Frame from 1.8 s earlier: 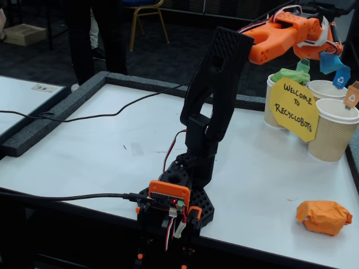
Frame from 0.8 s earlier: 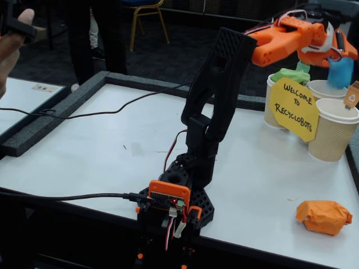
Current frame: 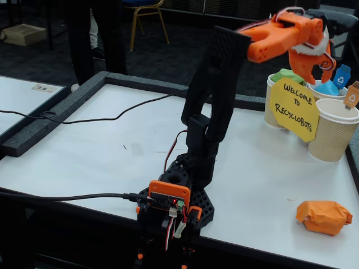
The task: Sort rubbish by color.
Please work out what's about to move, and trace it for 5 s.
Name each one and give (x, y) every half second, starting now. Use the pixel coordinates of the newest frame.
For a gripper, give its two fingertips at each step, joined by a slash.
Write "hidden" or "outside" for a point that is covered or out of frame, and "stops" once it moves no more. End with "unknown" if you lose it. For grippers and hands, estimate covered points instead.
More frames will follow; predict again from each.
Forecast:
orange crumpled paper: (324, 217) (324, 217) (324, 217) (324, 217) (324, 217) (324, 217) (324, 217) (324, 217) (324, 217) (320, 216) (316, 215)
gripper: (319, 83)/(319, 83) (311, 53)/(311, 53) (296, 70)/(296, 70) (292, 94)/(292, 94) (308, 116)/(308, 116) (325, 143)/(325, 143) (324, 181)/(324, 181) (321, 198)/(321, 198) (325, 204)/(325, 204) (336, 210)/(336, 210) (348, 203)/(348, 203)

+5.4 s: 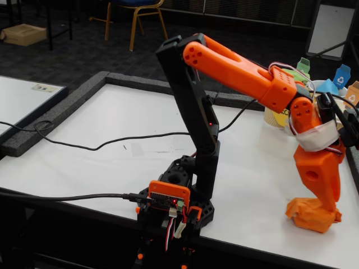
orange crumpled paper: (313, 215) (307, 214) (300, 214) (295, 213) (296, 213) (300, 212) hidden hidden (351, 66) (341, 53) (343, 48)
gripper: (331, 209)/(331, 208) (324, 213)/(330, 205) (315, 196)/(322, 187) (292, 208)/(300, 199) (282, 220)/(290, 211) (297, 212)/(298, 210) (354, 149)/(355, 147) (358, 95)/outside (345, 73)/(346, 70) (334, 61)/(335, 58) (341, 45)/(342, 42)

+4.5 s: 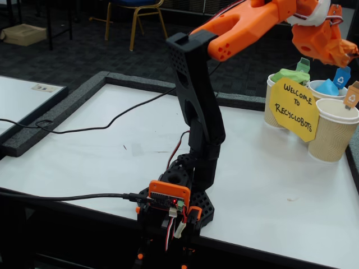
orange crumpled paper: (341, 53) (343, 48) (343, 57) (338, 70) (335, 78) (337, 84) (338, 91) hidden hidden hidden hidden
gripper: (334, 61)/(335, 58) (341, 45)/(342, 42) (338, 62)/(340, 59) (334, 70)/(337, 67) (329, 82)/(331, 80) (334, 86)/(336, 84) (334, 95)/(342, 91) (326, 105)/(341, 98) (317, 99)/(317, 99) (321, 64)/(321, 64) (300, 64)/(300, 64)

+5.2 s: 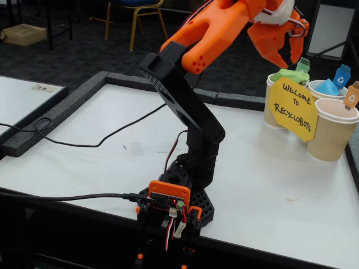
gripper: (289, 68)/(289, 68) (286, 66)/(286, 66) (294, 50)/(294, 50) (327, 78)/(327, 78) (332, 110)/(332, 110) (314, 121)/(314, 121) (307, 108)/(307, 108) (288, 88)/(288, 88) (261, 67)/(261, 67) (239, 61)/(239, 61) (226, 77)/(226, 76)

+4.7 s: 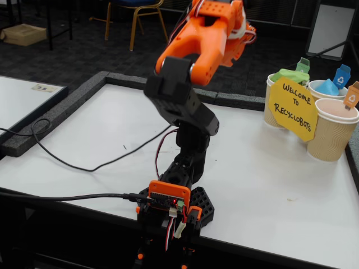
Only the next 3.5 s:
gripper: (234, 66)/(234, 66) (222, 94)/(222, 94) (217, 116)/(217, 116) (214, 121)/(214, 121) (210, 127)/(210, 127) (205, 144)/(205, 144) (204, 149)/(204, 149) (202, 149)/(202, 149)

